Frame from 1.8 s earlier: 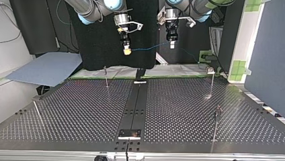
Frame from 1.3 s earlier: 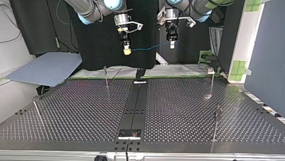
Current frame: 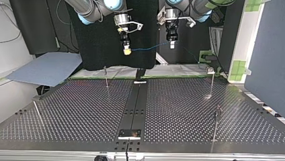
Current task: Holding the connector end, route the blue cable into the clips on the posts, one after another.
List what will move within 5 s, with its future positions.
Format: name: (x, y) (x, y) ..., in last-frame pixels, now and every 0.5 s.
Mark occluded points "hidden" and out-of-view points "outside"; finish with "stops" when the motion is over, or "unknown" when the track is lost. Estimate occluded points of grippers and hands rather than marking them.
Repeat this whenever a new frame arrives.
robot's right gripper: (127, 51) (127, 51) (127, 51) (127, 51) (127, 51) (127, 51) (127, 50) (128, 41) (128, 41) (128, 41) (130, 50)

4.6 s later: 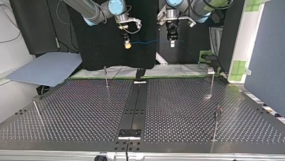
blue cable: (170, 41) (172, 44) (176, 54) (182, 64) (189, 72) (196, 80) (199, 88) (202, 93) (204, 97) (206, 100) (207, 104)
robot's left gripper: (172, 45) (175, 48) (181, 56) (192, 69) (209, 74) (217, 84) (226, 93) (229, 99) (229, 102) (227, 107) (231, 111)
robot's right gripper: (128, 44) (132, 52) (133, 63) (137, 72) (142, 76) (153, 82) (161, 90) (164, 94) (164, 98) (162, 100) (163, 100)

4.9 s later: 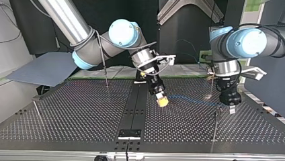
blue cable: (207, 103) (207, 106) (208, 109) (208, 112) (208, 112) (208, 112) (208, 113) (208, 113) (207, 110) stops
robot's left gripper: (232, 111) (233, 117) (235, 121) (236, 125) (234, 128) (234, 129) (234, 125) (235, 119) (235, 110) (226, 98) (222, 93)
robot's right gripper: (163, 100) (162, 100) (159, 103) (154, 110) (154, 115) (152, 118) (151, 117) stops

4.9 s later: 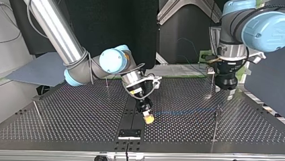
robot's left gripper: (224, 93) (220, 97) (222, 97) (225, 97) (216, 97) (198, 103) (199, 110) (199, 116) (201, 117) stops

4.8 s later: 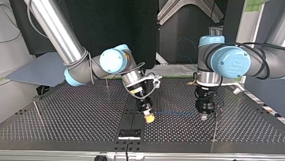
blue cable: (206, 114) (206, 113) (205, 111) (205, 109) (204, 108) (204, 105) (201, 101) (199, 98) (197, 97) (196, 98) (194, 100)
robot's left gripper: (203, 117) (203, 117) (198, 111) (193, 109) (189, 105) (181, 101) (174, 93) (167, 85) (162, 81) (156, 76) (151, 69)
robot's right gripper: (150, 116) (150, 115) (150, 115) (149, 113) (147, 106) (140, 95) (135, 89) (132, 84) (131, 75) (127, 72) (122, 69)

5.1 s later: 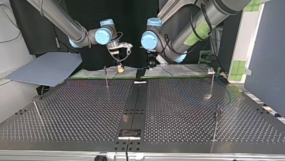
blue cable: (194, 101) (193, 98) (192, 96) (190, 95) (186, 98) (183, 100) (182, 98) (181, 97) (180, 97) stops
robot's left gripper: (150, 69) (146, 67) (141, 61) (133, 62) (126, 58) (118, 60) (116, 58) (114, 61) (112, 63) (112, 65) (110, 66)
robot's right gripper: (121, 68) (116, 62) (111, 58) (107, 56) (97, 58) (97, 57) (92, 57) (91, 60) (87, 61) (91, 61) (88, 62)

